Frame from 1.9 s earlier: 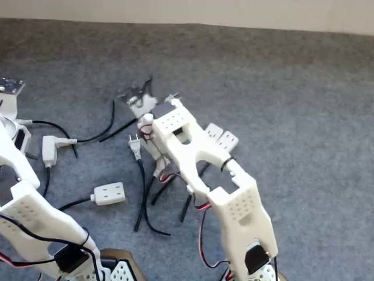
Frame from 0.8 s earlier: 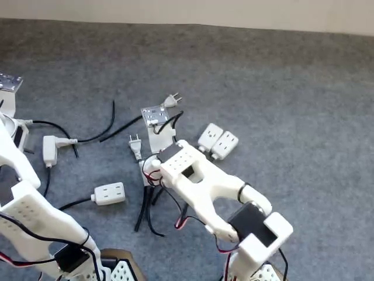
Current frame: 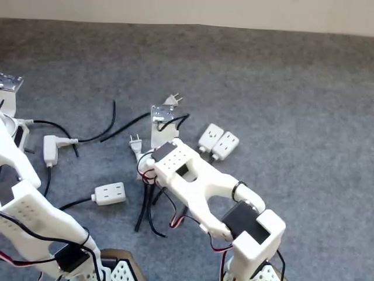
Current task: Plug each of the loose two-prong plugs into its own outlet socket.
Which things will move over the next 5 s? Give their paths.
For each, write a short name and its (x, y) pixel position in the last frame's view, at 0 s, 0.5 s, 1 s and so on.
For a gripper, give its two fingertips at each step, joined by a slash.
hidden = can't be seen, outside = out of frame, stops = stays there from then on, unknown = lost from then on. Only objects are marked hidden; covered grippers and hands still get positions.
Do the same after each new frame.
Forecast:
white two-prong plug with black cord: (157, 169) (156, 169) (160, 161) (160, 156) (156, 157) (157, 157) (165, 153) (159, 155) (157, 156) (157, 156) hidden
left gripper: (34, 153)/(6, 142) (34, 153)/(6, 142) (33, 154)/(4, 143) (31, 155)/(3, 144) (30, 155)/(3, 144) (30, 156)/(2, 145) (30, 156)/(2, 145) (30, 156)/(2, 145) (30, 156)/(2, 145) (30, 156)/(2, 145) (48, 155)/(19, 143)
right gripper: (150, 168)/(167, 168) (150, 167)/(162, 169) (156, 163)/(165, 158) (158, 162)/(166, 152) (154, 163)/(161, 153) (155, 162)/(162, 152) (163, 159)/(171, 148) (157, 161)/(165, 150) (154, 162)/(162, 152) (155, 162)/(163, 151) (158, 160)/(166, 150)

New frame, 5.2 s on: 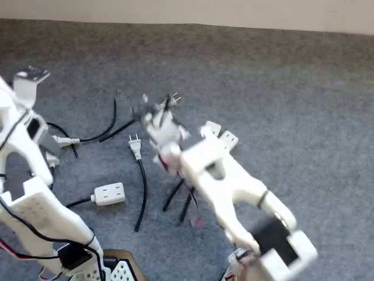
white two-prong plug with black cord: hidden (164, 179) (160, 179) (160, 179) (160, 171) (165, 179) (172, 190) hidden (146, 183) (139, 190) (135, 193)
left gripper: (61, 155)/(30, 142) (115, 140)/(79, 126) (136, 164)/(99, 163) (148, 183)/(112, 178) (150, 183)/(115, 180) (149, 187)/(113, 181) (114, 160)/(78, 159) (79, 144)/(42, 148) outside outside outside
right gripper: (160, 159)/(168, 149) (162, 184)/(169, 174) (157, 184)/(165, 174) (157, 184)/(165, 174) (158, 178)/(166, 167) (164, 186)/(171, 175) (169, 189)/(178, 178) (159, 180)/(167, 169) (143, 188)/(150, 177) (136, 196)/(143, 185) (133, 198)/(139, 188)

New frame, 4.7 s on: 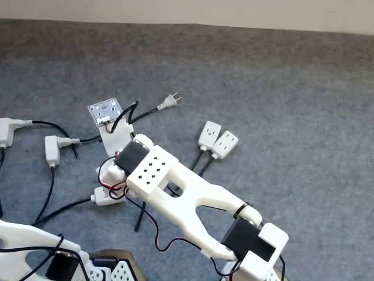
white two-prong plug with black cord: (136, 193) (135, 193) (134, 194) (133, 194) (130, 193) (125, 194) (125, 207) (126, 215) (123, 210) (120, 201) (116, 192)
white outlet socket with black cord: (108, 194) (108, 195) (107, 195) (107, 195) (107, 195) (107, 196) (109, 201) (110, 204) (108, 199) (104, 191) (99, 183)
left gripper: outside outside outside outside outside outside (25, 142)/(0, 138) (70, 164)/(45, 150) (101, 182)/(79, 162) (101, 188)/(86, 170) (100, 194)/(93, 177)
right gripper: (134, 198)/(140, 187) (133, 199)/(139, 188) (131, 199)/(138, 189) (130, 199)/(137, 189) (128, 199)/(135, 188) (122, 200)/(131, 189) (131, 171)/(148, 159) (176, 147)/(197, 138) (204, 155)/(227, 148) (212, 172)/(235, 164) (220, 188)/(243, 181)

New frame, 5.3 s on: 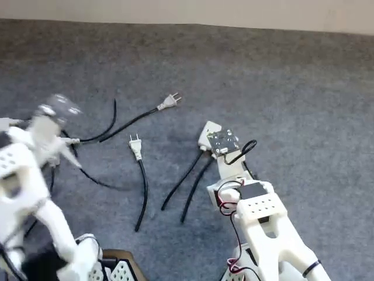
white two-prong plug with black cord: (70, 156) (28, 135) stops
white outlet socket with black cord: (53, 149) (12, 138) stops
left gripper: (56, 160)/(46, 144) (18, 148)/(5, 134) (19, 148)/(4, 135) (69, 107)/(53, 98) (146, 122)/(132, 114) (203, 133)/(193, 126) (184, 122)/(173, 116) (174, 118)/(164, 112) (179, 126)/(169, 119) (182, 123)/(168, 115) (194, 127)/(182, 118)
right gripper: (220, 188)/(243, 181) (220, 188)/(243, 180) (220, 188)/(243, 180) (264, 167)/(289, 169) (260, 167)/(284, 169) (256, 167)/(281, 169) (254, 168)/(278, 169) stops

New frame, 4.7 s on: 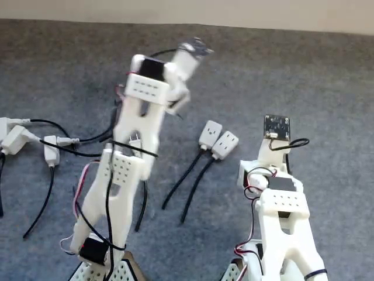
white outlet socket with black cord: (210, 135) (210, 136) (201, 131) (199, 129) (199, 129) (192, 127) (186, 125) (185, 124) (164, 105) (133, 156) (114, 205)
left gripper: (182, 119)/(167, 111) (202, 132)/(192, 123) (173, 128)/(160, 119) (181, 126)/(168, 118) (200, 136)/(187, 125) (190, 135)/(178, 125) (193, 136)/(176, 123) (193, 137)/(178, 125) (170, 115)/(157, 105) (132, 168)/(124, 152) (106, 218)/(102, 196)
right gripper: (252, 168)/(277, 169) (252, 168)/(277, 169) (251, 168)/(276, 168) (250, 168)/(275, 168) (250, 168)/(275, 168) (250, 168)/(275, 168) (250, 168)/(275, 168) (250, 168)/(275, 168) (250, 168)/(275, 168) (249, 168)/(274, 168) (245, 170)/(270, 169)

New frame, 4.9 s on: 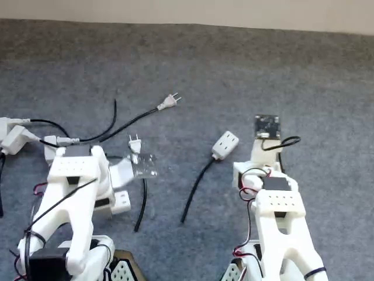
white outlet socket with black cord: (114, 203) (114, 212) (115, 216) stops
white two-prong plug with black cord: (136, 148) (136, 148) (136, 148) (136, 148) (136, 148) (137, 148) (148, 150) (159, 154) hidden hidden hidden
left gripper: (109, 218)/(105, 196) (100, 219)/(93, 197) outside outside outside outside outside outside outside outside outside
right gripper: (246, 169)/(271, 168) (242, 172)/(267, 170) (209, 167)/(231, 161) (154, 156)/(173, 145) (131, 154)/(148, 145) (131, 152)/(144, 146) (143, 154)/(154, 147) (155, 159)/(165, 151) (179, 183)/(189, 173) (187, 205)/(195, 195) (185, 213)/(192, 202)

